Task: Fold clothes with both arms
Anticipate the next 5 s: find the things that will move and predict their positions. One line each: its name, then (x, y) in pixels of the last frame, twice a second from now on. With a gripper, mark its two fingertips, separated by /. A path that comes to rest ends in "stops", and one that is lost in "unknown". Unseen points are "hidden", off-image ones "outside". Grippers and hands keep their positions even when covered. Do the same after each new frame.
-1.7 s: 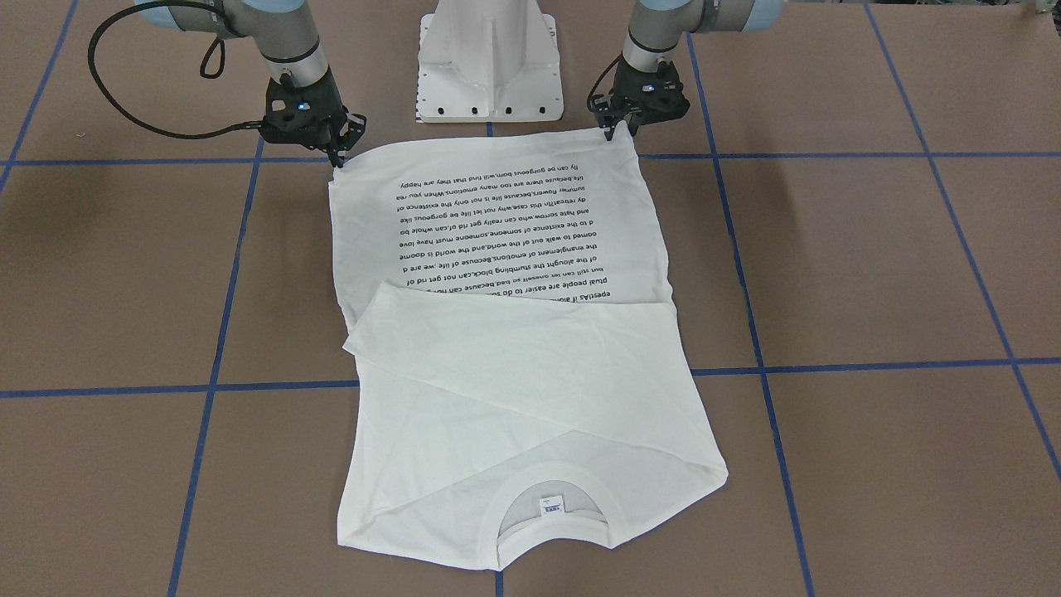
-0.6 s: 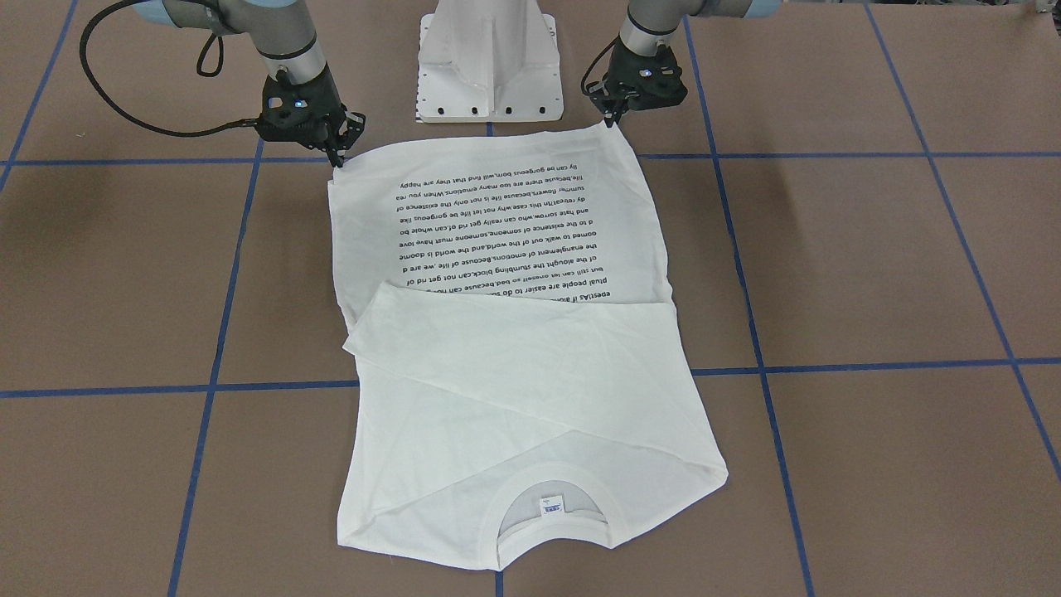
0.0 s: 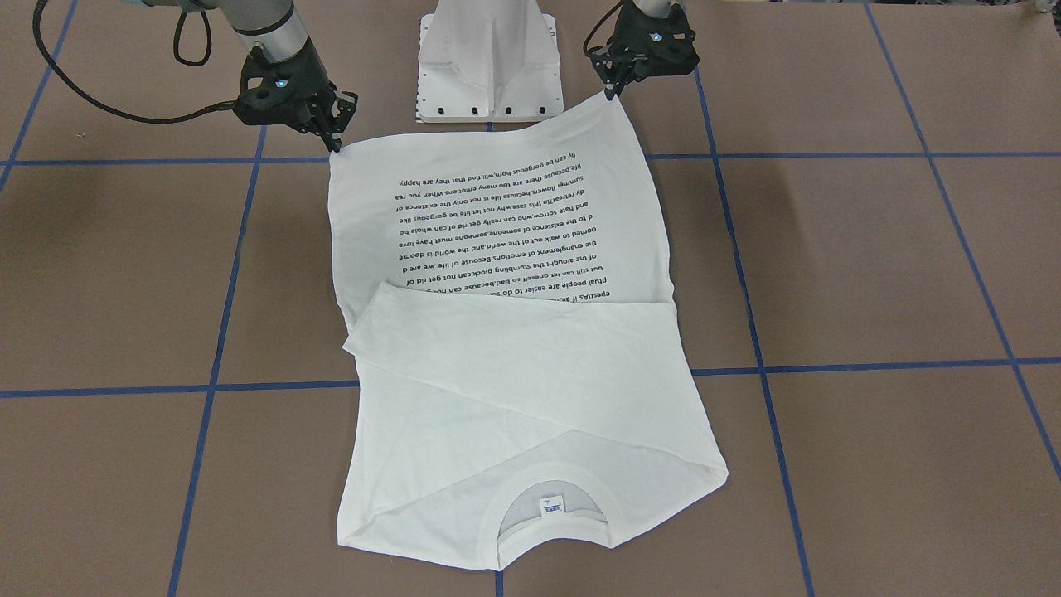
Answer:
white printed T-shirt: (519, 335) (518, 286) (517, 237) (521, 240) (526, 263) (530, 285) (534, 299) (536, 307) (539, 315) (542, 320) (544, 325)
robot's left gripper: (613, 92)/(612, 92) (618, 64)/(616, 64) outside outside (641, 43)/(639, 43) (658, 128)/(656, 129) (709, 206)/(707, 207) (719, 267)/(717, 268) (732, 299)/(731, 300) (740, 324)/(739, 324) (756, 336)/(754, 336)
robot's right gripper: (333, 145)/(332, 145) (317, 99)/(316, 99) (322, 40)/(321, 41) (319, 51)/(318, 51) (329, 120)/(328, 120) (325, 181)/(324, 181) (346, 255)/(345, 255) (357, 329)/(356, 329) (367, 386)/(366, 386) (370, 400)/(369, 400) (368, 405)/(367, 405)

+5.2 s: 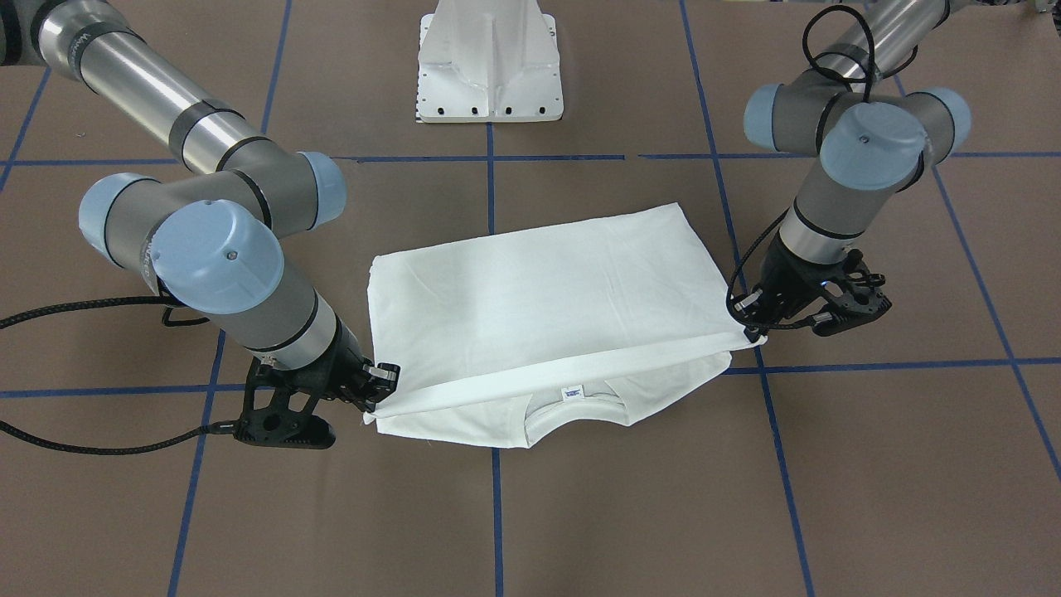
white printed T-shirt: (545, 327) (545, 327) (545, 328) (545, 328) (545, 328) (545, 328) (545, 328) (545, 328) (543, 329) (530, 333) (476, 282)
robot's left gripper: (753, 338)/(752, 339) (747, 341)/(745, 342) (752, 347)/(736, 352) (770, 336)/(720, 353) (769, 328)/(714, 344) (766, 316)/(710, 330) stops
robot's right gripper: (369, 405)/(369, 405) (379, 405)/(378, 405) (387, 400)/(385, 400) (403, 401)/(359, 400) (398, 363)/(334, 362) (384, 288)/(326, 287) (398, 264)/(344, 264) (407, 256)/(361, 257) (384, 263)/(379, 263) (345, 267)/(343, 267) (278, 213)/(275, 213)

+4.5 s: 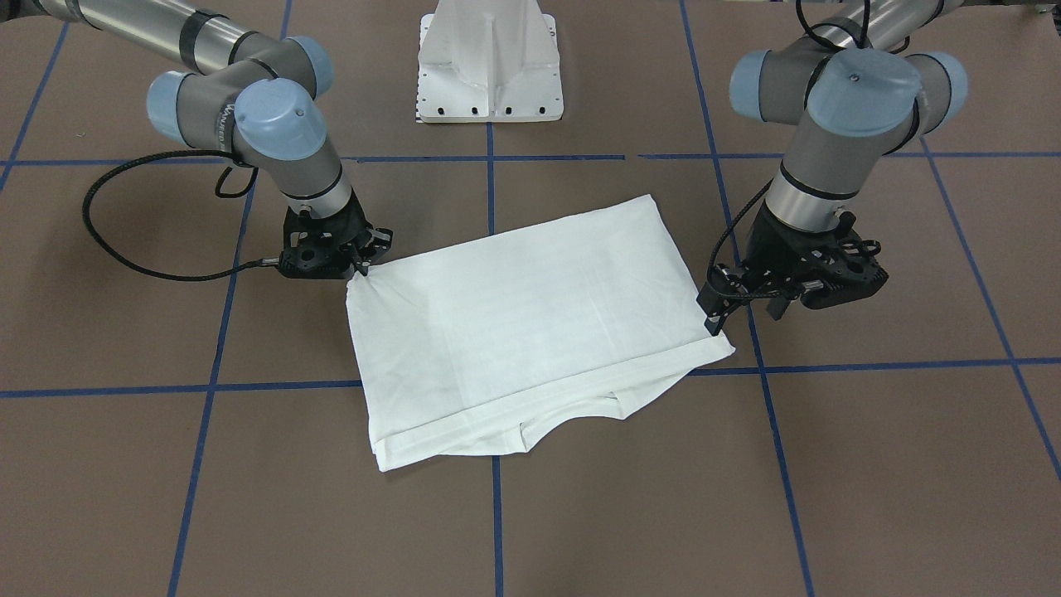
white printed T-shirt: (529, 333) (472, 279) (416, 224) (383, 190) stops
robot's left gripper: (770, 318)/(712, 332) (773, 320)/(716, 334) (776, 321)/(718, 335) (776, 321)/(718, 336) (757, 312)/(698, 323) (631, 223)/(579, 228) (570, 173)/(523, 180) (561, 187)/(517, 195) (551, 190)/(514, 196) (549, 190)/(516, 196) (534, 193)/(529, 194)
robot's right gripper: (340, 265)/(338, 265) (275, 207)/(273, 207) (308, 104)/(306, 104) (340, 38)/(338, 38) (372, 46)/(342, 50) (383, 102)/(330, 107) (374, 137)/(319, 141) (366, 146)/(310, 149) stops

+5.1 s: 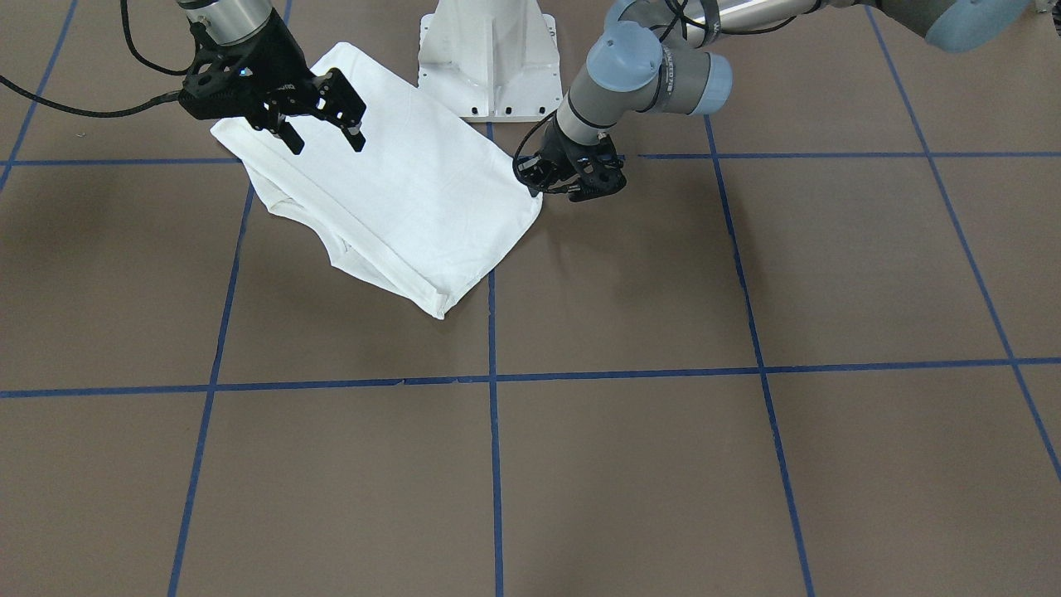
white printed T-shirt: (380, 182) (418, 229) (456, 276) (477, 313) (491, 345) (494, 350) stops
robot's left gripper: (535, 195)/(531, 196) (564, 234)/(561, 235) (589, 323)/(585, 325) (610, 409)/(605, 410) (597, 458)/(592, 460) (621, 477)/(591, 482) (676, 449)/(614, 454) (719, 367)/(659, 367) (710, 308)/(649, 305) stops
robot's right gripper: (360, 149)/(304, 152) (358, 154)/(301, 156) (364, 169)/(307, 170) (364, 172)/(308, 173) (365, 172)/(308, 173) (363, 178)/(306, 179) (373, 201)/(311, 204) (410, 208)/(349, 212) (430, 201)/(374, 211) (441, 205)/(389, 218) (438, 204)/(387, 217)

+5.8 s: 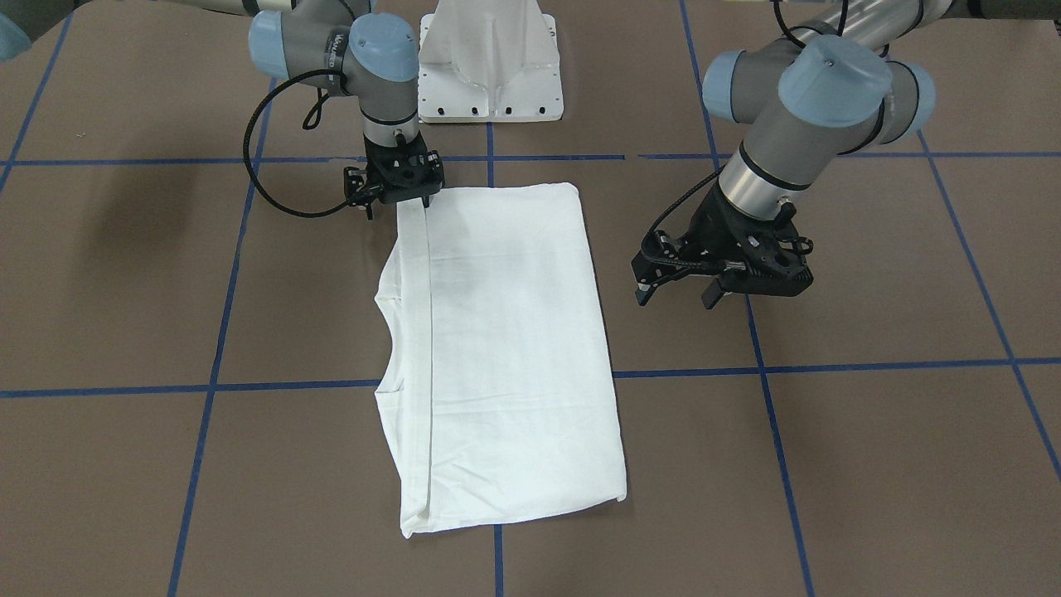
robot's left gripper: (702, 306)/(640, 302) (692, 302)/(631, 298) (686, 301)/(625, 296) (683, 299)/(623, 294) (653, 275)/(596, 274) (590, 212)/(541, 219) (585, 193)/(541, 206) (591, 194)/(550, 207) (579, 185)/(543, 196) (578, 193)/(549, 202) (581, 198)/(551, 206)
robot's right gripper: (419, 208)/(368, 219) (403, 213)/(351, 223) (367, 208)/(313, 216) (365, 207)/(308, 216) (388, 204)/(329, 215) (391, 200)/(330, 210) (387, 202)/(325, 212) stops

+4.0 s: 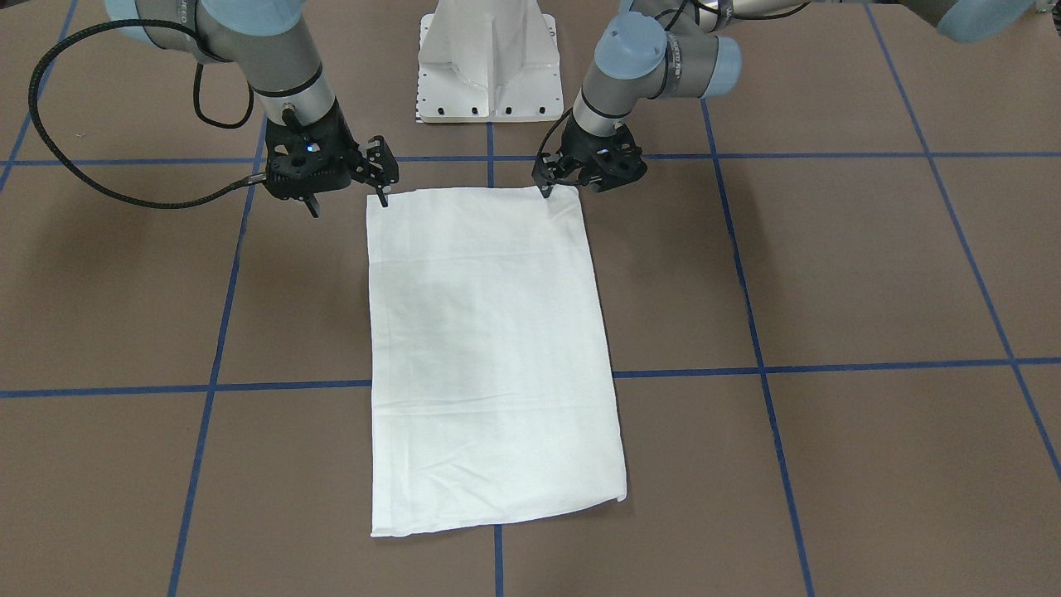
robot's left gripper: (579, 185)/(543, 196) (578, 192)/(549, 201) (581, 198)/(551, 207) (577, 198)/(548, 206) (562, 201)/(552, 203) stops
robot's right gripper: (383, 204)/(320, 214) (382, 205)/(320, 214) (381, 206)/(319, 215) (379, 207)/(316, 215) (379, 207)/(316, 216) (386, 205)/(324, 209) (421, 197)/(368, 185) (444, 210)/(398, 189) (441, 221)/(398, 197) (437, 226)/(397, 198) (432, 225)/(393, 197)

